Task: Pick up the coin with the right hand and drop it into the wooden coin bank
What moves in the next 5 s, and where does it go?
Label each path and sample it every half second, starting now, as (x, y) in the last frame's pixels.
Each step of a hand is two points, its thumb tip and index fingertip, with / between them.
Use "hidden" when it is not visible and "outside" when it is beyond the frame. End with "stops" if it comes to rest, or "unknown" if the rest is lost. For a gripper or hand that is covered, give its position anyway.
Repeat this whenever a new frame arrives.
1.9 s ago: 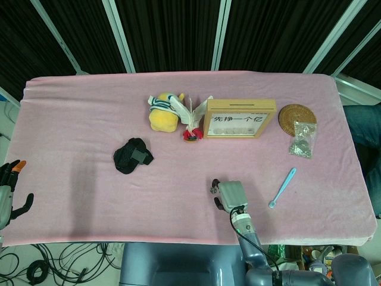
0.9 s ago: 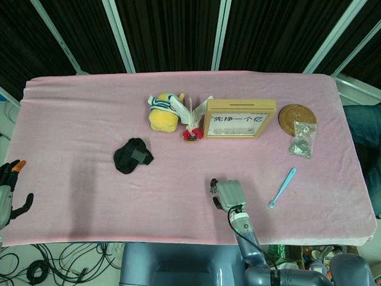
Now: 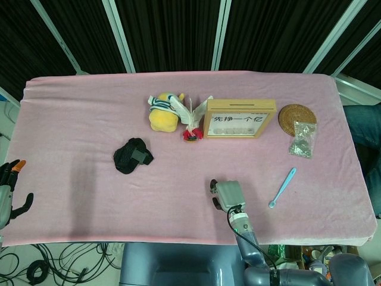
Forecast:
right hand: (214, 198)/(212, 188) (214, 198)/(212, 188) (214, 198)/(212, 188) (214, 197)/(212, 188) (214, 195)/(213, 188) (214, 194)/(212, 188) (213, 192)/(211, 187) (213, 191)/(212, 187) stops

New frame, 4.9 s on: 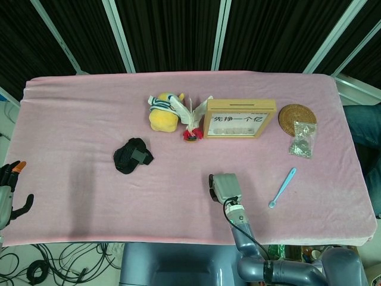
small silver coin: (213, 188) (212, 188) (213, 182) (226, 151) hidden hidden hidden hidden hidden hidden hidden
right hand: (211, 189)/(211, 187) (211, 189)/(211, 187) (211, 184)/(211, 181) (225, 152)/(225, 149) (231, 124)/(231, 121) (232, 105)/(232, 102) (234, 100)/(234, 97) (235, 102)/(235, 99) (236, 103)/(235, 100) (238, 104)/(237, 101) (239, 103)/(238, 100)

